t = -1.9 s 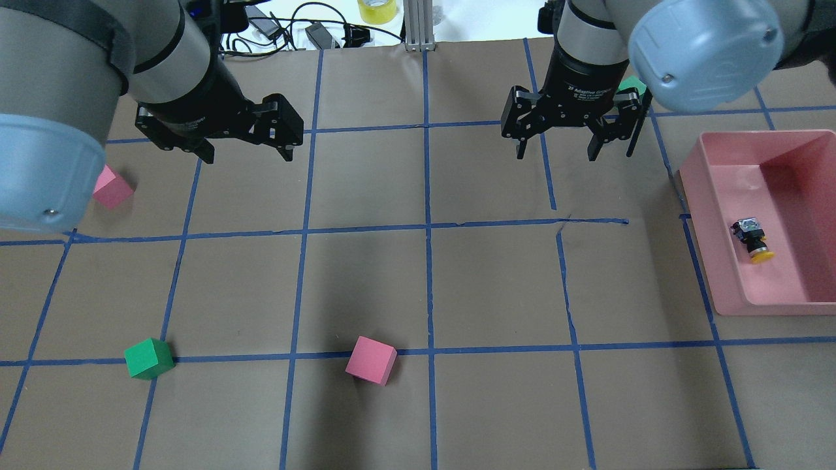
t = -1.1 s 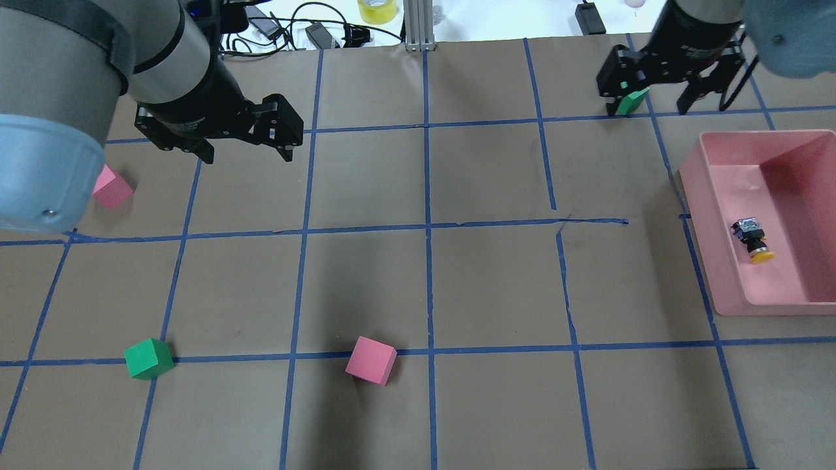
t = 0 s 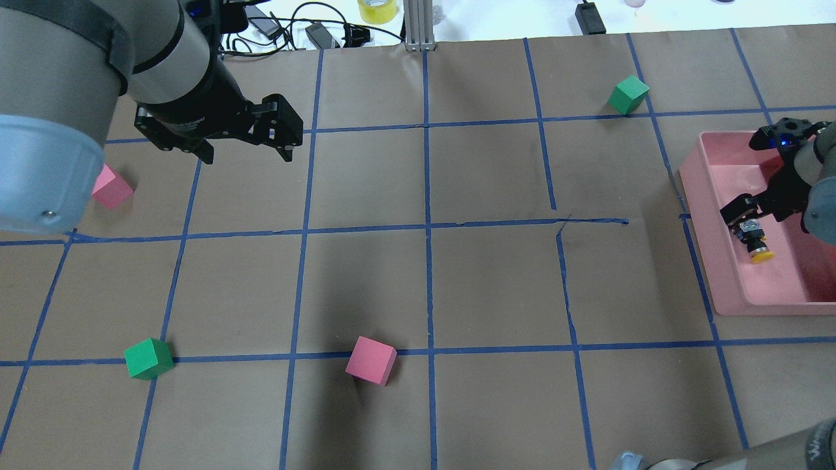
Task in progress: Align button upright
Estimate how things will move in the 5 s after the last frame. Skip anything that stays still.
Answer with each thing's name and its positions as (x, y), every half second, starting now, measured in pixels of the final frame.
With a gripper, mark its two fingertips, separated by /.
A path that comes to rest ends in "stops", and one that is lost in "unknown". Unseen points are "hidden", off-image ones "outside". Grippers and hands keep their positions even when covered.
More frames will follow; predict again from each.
robot's right gripper: (729, 224)/(777, 216) (730, 235)/(776, 226) (744, 237)/(791, 230) (727, 244)/(771, 241) (736, 245)/(758, 242) (790, 205)/(790, 205) (775, 156)/(776, 156) (754, 205)/(789, 198) (739, 232)/(782, 226) (724, 250)/(762, 245) (742, 241)/(759, 239)

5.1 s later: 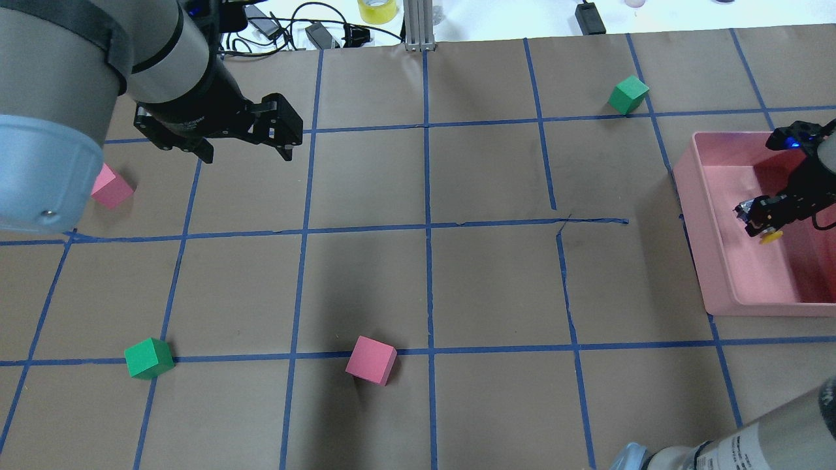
yellow-capped black push button: (759, 221) (787, 180) (679, 176) (554, 178) (429, 180) (405, 193) (405, 193) (405, 193) hidden hidden hidden
robot's left gripper: (214, 156)/(286, 153) (214, 157)/(286, 154) (214, 156)/(286, 153) (214, 157)/(286, 154) (214, 156)/(287, 153) (221, 156)/(291, 153) (243, 177)/(308, 173) (302, 204)/(357, 198) (348, 210)/(397, 201) (372, 210)/(417, 201) (383, 200)/(427, 192)
robot's right gripper: (751, 232)/(766, 231) (784, 191)/(802, 190) (628, 148)/(647, 148) (466, 165)/(483, 167) (401, 180)/(417, 183) (394, 184)/(424, 188) (461, 154)/(511, 156) (577, 134)/(640, 137) (601, 141)/(670, 144) (612, 139)/(683, 143) (617, 146)/(687, 149)

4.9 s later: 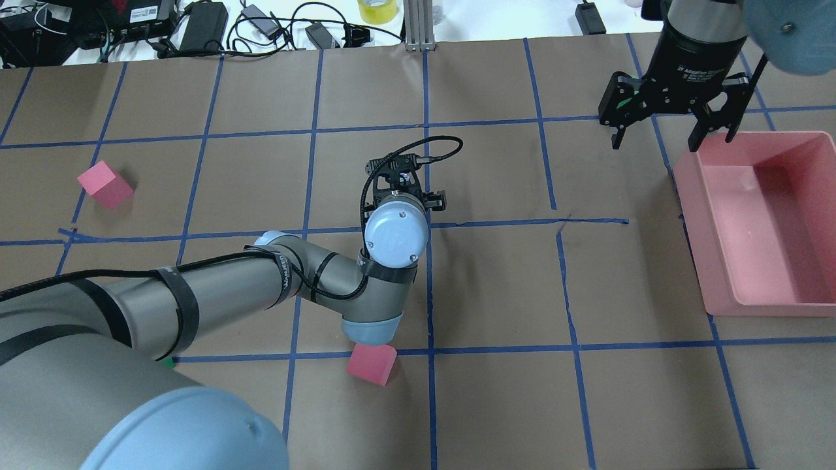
yellow-capped black push button: hidden hidden (405, 193) (405, 193) (405, 193) hidden hidden (426, 215) stops
robot's left gripper: (381, 202)/(425, 194) (384, 203)/(427, 196) (386, 208)/(424, 203) (390, 201)/(426, 196) (394, 201)/(421, 198) (400, 190)/(418, 187) (408, 188)/(427, 183) (420, 215)/(439, 205) (423, 223)/(440, 209) stops
robot's right gripper: (618, 145)/(689, 148) (607, 148)/(676, 153) (604, 136)/(674, 138) (576, 149)/(647, 148) (570, 156)/(640, 154) (574, 159)/(644, 157) (573, 160)/(644, 158) stops

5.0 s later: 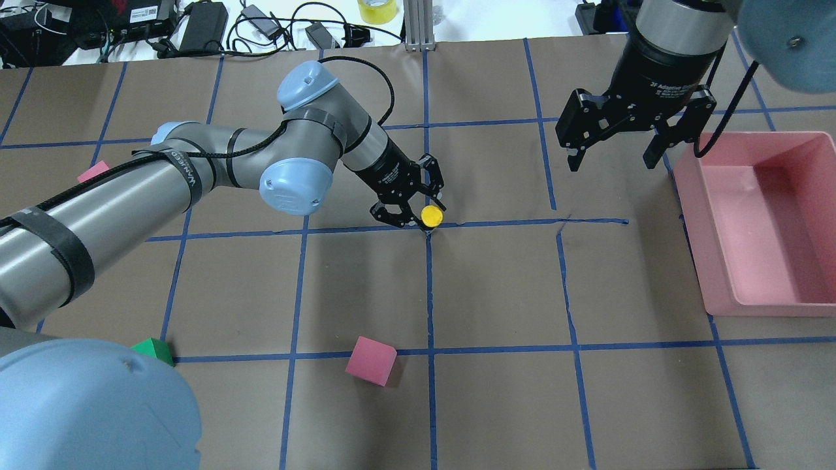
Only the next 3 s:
robot's left gripper: (425, 225)/(441, 208) (408, 225)/(443, 190) (369, 203)/(416, 173) (283, 183)/(348, 181) (212, 161)/(283, 166) (204, 148)/(276, 151) (176, 140)/(248, 139)

